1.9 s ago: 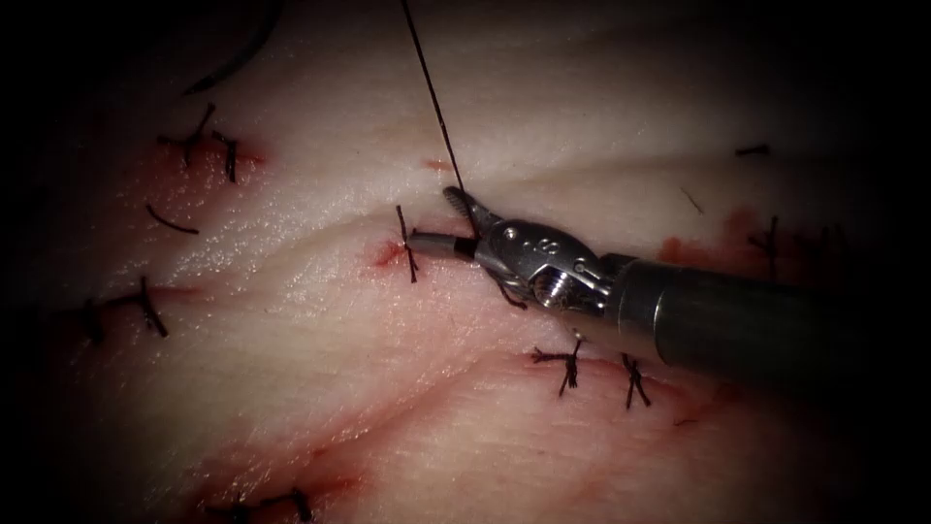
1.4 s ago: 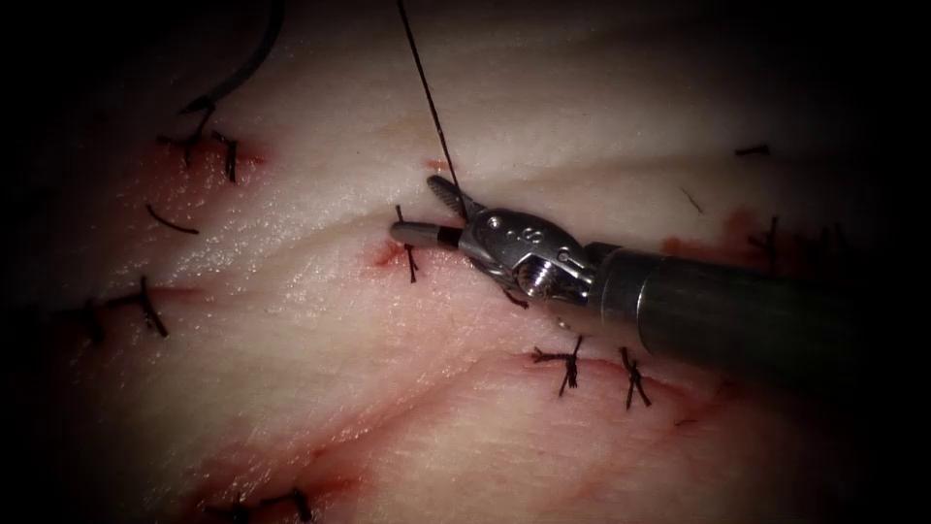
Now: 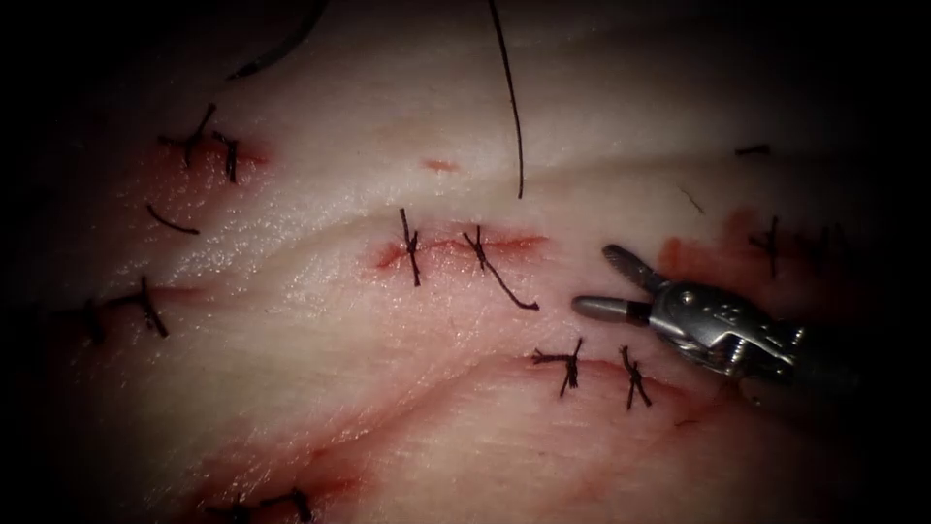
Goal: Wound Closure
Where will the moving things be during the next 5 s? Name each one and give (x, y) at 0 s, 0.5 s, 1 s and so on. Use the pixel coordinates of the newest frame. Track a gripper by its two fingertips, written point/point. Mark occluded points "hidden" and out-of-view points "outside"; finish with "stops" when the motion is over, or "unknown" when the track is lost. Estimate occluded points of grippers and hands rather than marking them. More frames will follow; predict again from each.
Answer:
curved suture needle: (288, 35) (384, 56) (436, 80) (480, 94) (468, 87) stops
long black suture thread: (512, 96) (622, 106) (671, 109) (664, 108) stops
short black suture tail: (522, 303) (522, 303) (522, 303) (522, 303) (522, 303) (522, 303) (522, 303) (522, 303) (522, 303) (493, 297) (477, 276)
left gripper: outside outside (556, 0)/(582, 68) (489, 6)/(520, 110) (364, 59)/(390, 185) (396, 177)/(411, 256) (483, 242)/(498, 304) (534, 288)/(544, 319) (543, 293)/(547, 304) (508, 287)/(512, 300) (482, 267)/(485, 280)
right gripper: (607, 249)/(573, 304) (643, 266)/(606, 321) (648, 276)/(611, 333) (637, 284)/(600, 342) (626, 289)/(589, 348) (622, 291)/(587, 353) (617, 285)/(582, 347) (612, 279)/(577, 344) (612, 281)/(577, 345) (608, 275)/(575, 339) (556, 263)/(533, 331)

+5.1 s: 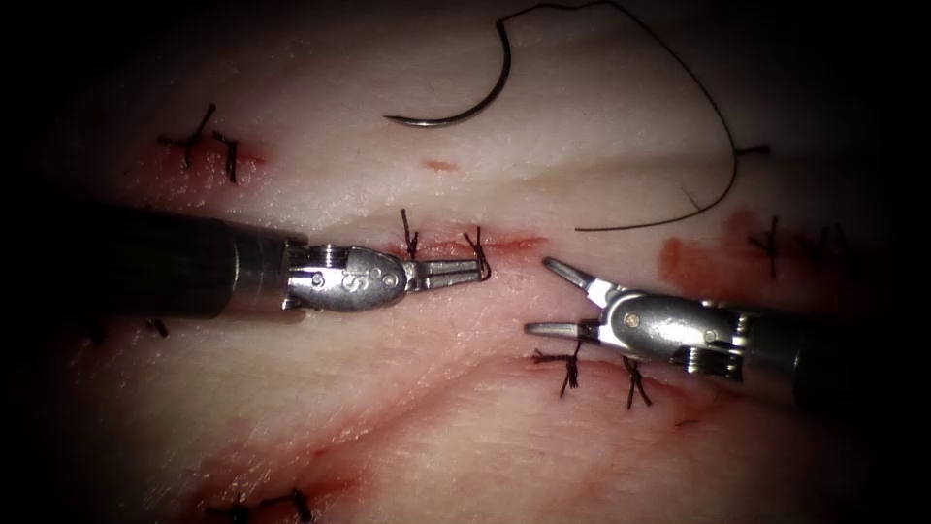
short black suture tail: (474, 272) (473, 271) (471, 281) (475, 293) (478, 299) (476, 305) (402, 310) (297, 300) (258, 292) (256, 290) hidden
left gripper: (477, 263)/(480, 277) (479, 263)/(482, 275) (480, 271)/(483, 284) (483, 284)/(486, 297) (485, 291)/(488, 304) (485, 299)/(487, 311) (411, 304)/(413, 317) (299, 280)/(307, 334) (255, 258)/(269, 334) (252, 249)/(268, 318) (287, 229)/(301, 308)
right gripper: (545, 261)/(525, 329) (486, 253)/(467, 320) (457, 239)/(439, 304) (443, 230)/(427, 297) (428, 229)/(416, 295) (429, 229)/(414, 294) (489, 243)/(468, 307) (546, 247)/(521, 313) (559, 245)/(532, 314) (560, 247)/(532, 318) (579, 265)/(561, 338)

